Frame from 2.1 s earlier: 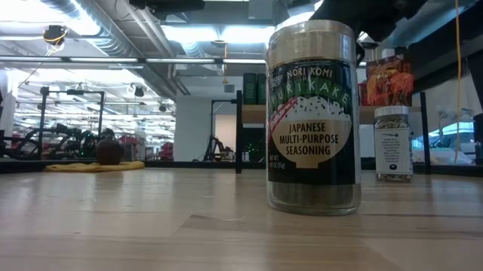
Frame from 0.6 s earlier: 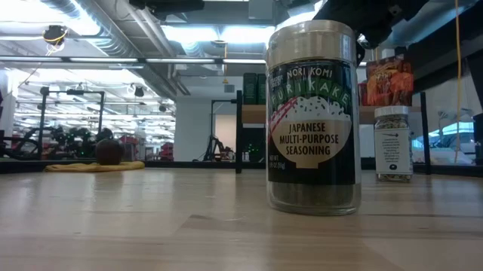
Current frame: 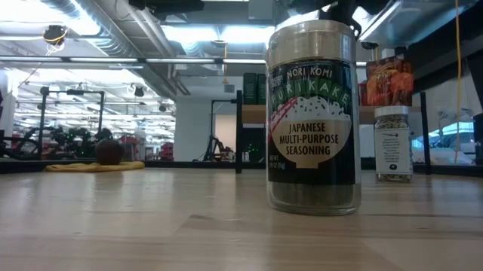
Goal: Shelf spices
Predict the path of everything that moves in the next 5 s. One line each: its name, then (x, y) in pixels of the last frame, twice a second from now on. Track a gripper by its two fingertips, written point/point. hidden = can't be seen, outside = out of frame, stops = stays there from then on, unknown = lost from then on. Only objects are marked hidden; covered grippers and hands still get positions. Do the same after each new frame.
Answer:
robot's right gripper: (293, 21)/(290, 55) (296, 62)/(293, 82) (309, 107)/(304, 111) (306, 107)/(302, 108) (302, 32)/(301, 39) (300, 6)/(307, 12) (294, 25)/(305, 28) (292, 32)/(304, 36) (284, 68)/(296, 71) (280, 74)/(292, 76) (279, 74)/(293, 77)

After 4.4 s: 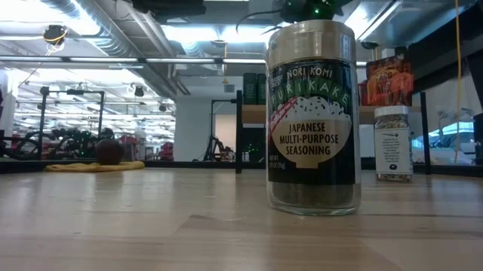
robot's right gripper: (281, 74)/(293, 76) (279, 74)/(292, 77) (280, 70)/(293, 72) (283, 38)/(296, 43) outside outside (428, 11)/(423, 29) (453, 14)/(447, 46) (473, 16)/(464, 48) outside outside

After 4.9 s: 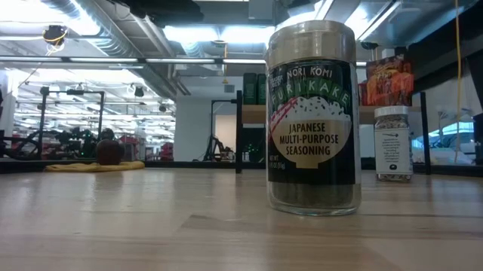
robot's right gripper: outside outside outside (389, 28)/(383, 37) (311, 26)/(318, 27) (309, 58)/(318, 58) (305, 79)/(314, 78) (301, 79)/(314, 78) (302, 76)/(315, 75) (299, 60)/(314, 64) (305, 66)/(322, 64)

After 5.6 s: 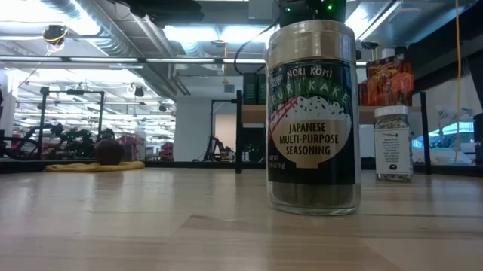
robot's right gripper: (315, 91)/(332, 84) (311, 99)/(327, 92) (308, 99)/(322, 94) (300, 84)/(315, 81) (295, 91)/(311, 87) (298, 95)/(313, 90) (296, 96)/(312, 92) (296, 97)/(314, 92) (302, 94)/(314, 90) (309, 69)/(321, 65) (329, 56)/(338, 55)

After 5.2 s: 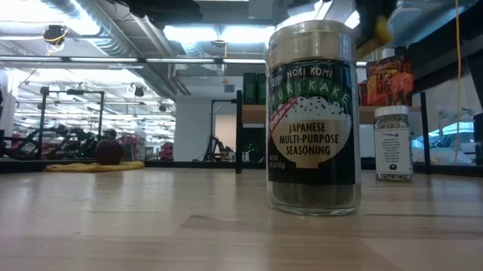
chili onion can with yellow lid: (362, 42) (432, 45) (469, 103) (461, 130) (455, 130) (453, 129) (453, 129) (453, 129) (455, 130) (463, 128) (441, 120)
robot's right gripper: (354, 39)/(360, 45) outside outside (441, 92)/(447, 114) (416, 41)/(421, 72) (445, 12)/(422, 31) outside (431, 36)/(405, 67) (440, 37)/(411, 78) (449, 95)/(412, 116) (422, 106)/(400, 118)

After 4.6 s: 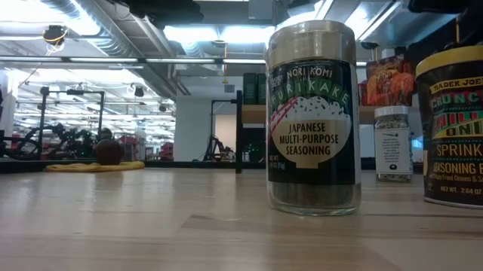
chili onion can with yellow lid: (466, 126) (435, 119) (352, 45) hidden hidden hidden hidden hidden hidden hidden hidden
robot's right gripper: (454, 107)/(414, 125) (414, 105)/(394, 115) (329, 21)/(329, 30) (295, 40)/(306, 41) (292, 67)/(304, 68) (286, 78)/(297, 79) (284, 77)/(298, 79) (295, 42)/(308, 45) (341, 10)/(344, 22) (331, 28)/(325, 47) (333, 51)/(314, 72)

